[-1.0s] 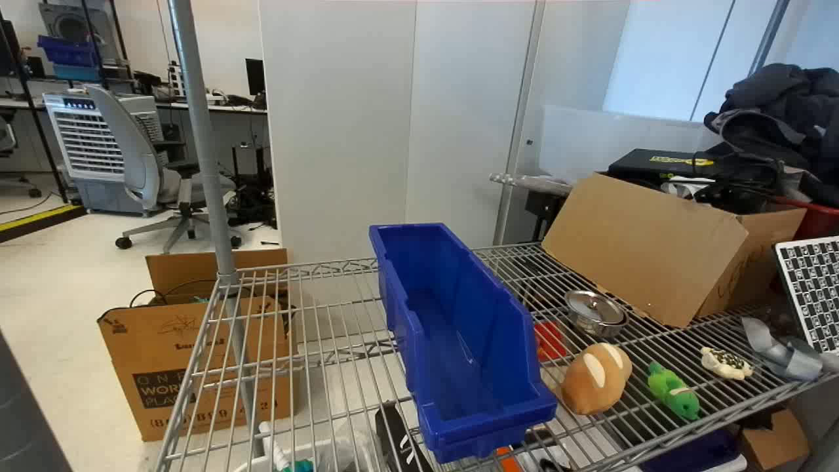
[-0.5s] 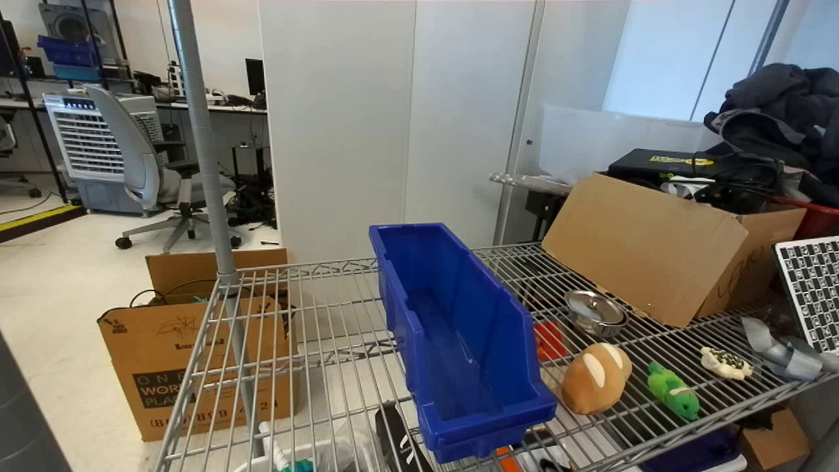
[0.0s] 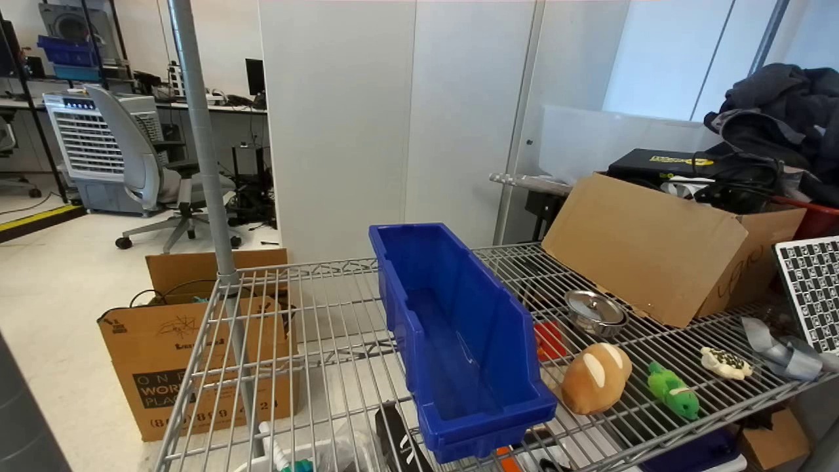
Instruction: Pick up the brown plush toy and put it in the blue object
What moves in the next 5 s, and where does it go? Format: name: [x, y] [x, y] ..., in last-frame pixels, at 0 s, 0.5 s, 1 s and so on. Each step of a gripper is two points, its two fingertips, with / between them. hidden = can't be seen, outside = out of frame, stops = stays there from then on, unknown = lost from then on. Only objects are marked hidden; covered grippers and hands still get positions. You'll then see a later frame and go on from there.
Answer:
brown plush bread toy: [596, 379] [596, 379] [596, 379] [596, 379] [596, 379] [596, 379] [594, 379] [594, 356] [610, 281] [502, 250] [471, 308]
gripper: outside outside [812, 344]/[684, 311] [669, 355]/[577, 322] [619, 369]/[547, 339] [609, 401]/[541, 371] [608, 412]/[569, 394] [599, 388]/[588, 385] [635, 310]/[621, 312] [521, 278]/[508, 281] [489, 334]/[479, 338]

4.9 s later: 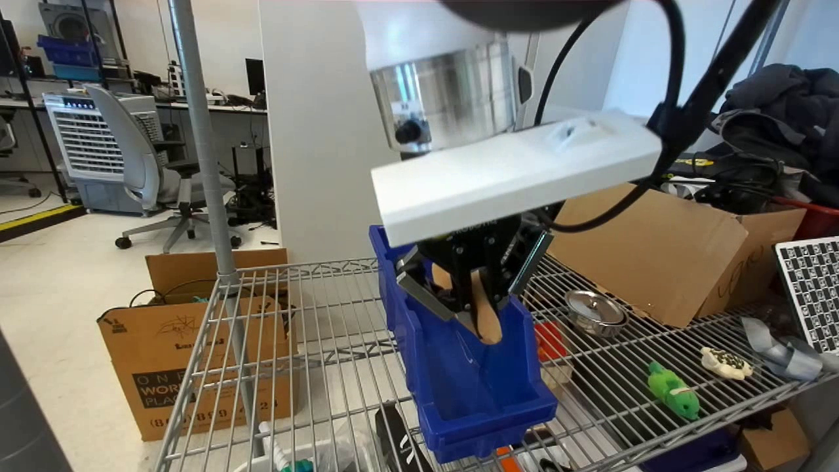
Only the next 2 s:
brown plush bread toy: [472, 299] [462, 364] [455, 364] [446, 371] [451, 384]
gripper: [492, 324]/[481, 327] [475, 381]/[465, 385] [475, 375]/[450, 386] [490, 358]/[428, 390] [540, 333]/[478, 397]

